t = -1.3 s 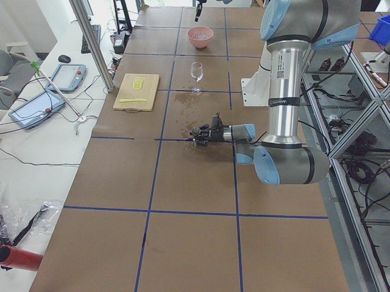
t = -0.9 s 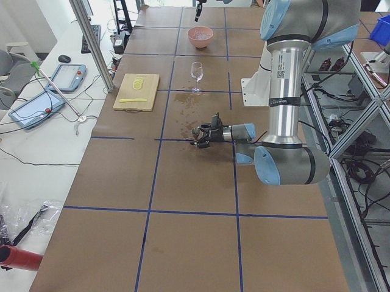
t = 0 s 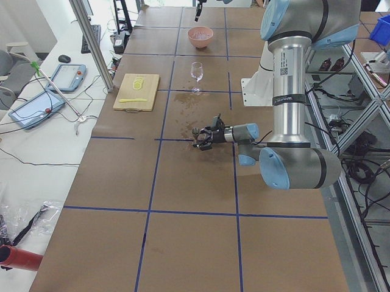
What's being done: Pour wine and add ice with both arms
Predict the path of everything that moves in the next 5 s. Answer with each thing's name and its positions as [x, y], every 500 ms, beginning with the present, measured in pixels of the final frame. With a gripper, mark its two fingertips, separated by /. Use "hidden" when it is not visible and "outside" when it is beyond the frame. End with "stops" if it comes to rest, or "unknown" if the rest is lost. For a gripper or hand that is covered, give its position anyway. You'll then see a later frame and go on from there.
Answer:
robot's left gripper: [194, 145]/[197, 133] [196, 146]/[200, 134] [199, 148]/[203, 136] [202, 149]/[207, 137] [210, 151]/[215, 137] [219, 150]/[224, 137] [226, 150]/[230, 135] [234, 146]/[238, 130] [240, 138]/[243, 123] [242, 129]/[244, 114] [237, 127]/[240, 112]
robot's right gripper: [196, 22]/[196, 22] [196, 22]/[196, 21] [198, 22]/[198, 21] [198, 21]/[198, 20] [197, 21]/[197, 21] [195, 22]/[194, 22] [194, 24]/[194, 24] [195, 27]/[195, 27] [196, 30]/[196, 30] [196, 37]/[196, 36] [195, 50]/[195, 50]

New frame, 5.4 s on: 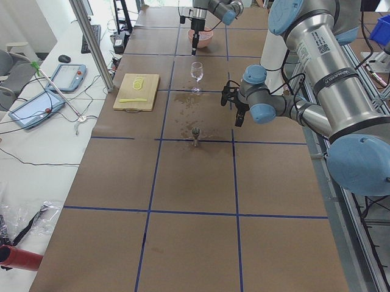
robot's left gripper: [237, 125]/[240, 110] [231, 117]/[235, 102] [222, 116]/[227, 102] [210, 115]/[217, 102] [200, 118]/[208, 106] [195, 120]/[205, 109] [196, 123]/[206, 111] [195, 127]/[205, 115] [194, 128]/[204, 115] [193, 126]/[202, 114] [190, 118]/[199, 107]
robot's right gripper: [194, 56]/[194, 55] [194, 60]/[194, 60] [196, 63]/[196, 62] [196, 64]/[196, 63] [196, 63]/[197, 61] [197, 60]/[198, 57] [194, 48]/[196, 45] [190, 43]/[192, 39] stops

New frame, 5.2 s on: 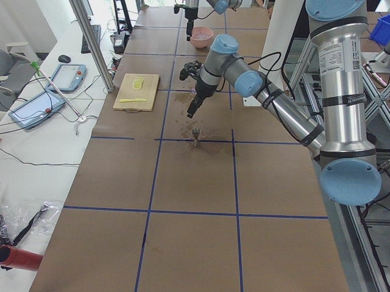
robot's left gripper: [190, 117]/[199, 105] [190, 123]/[197, 111] [190, 126]/[198, 114] [188, 124]/[196, 112] [187, 122]/[195, 109] [184, 124]/[191, 112] [182, 126]/[188, 113] stops
robot's right gripper: [189, 42]/[190, 38] [188, 40]/[189, 36] [185, 34]/[186, 29] [184, 30]/[185, 25] [184, 28]/[185, 24] [184, 27]/[185, 23] [184, 27]/[185, 22] [182, 20]/[182, 15] [183, 10]/[181, 4] outside outside

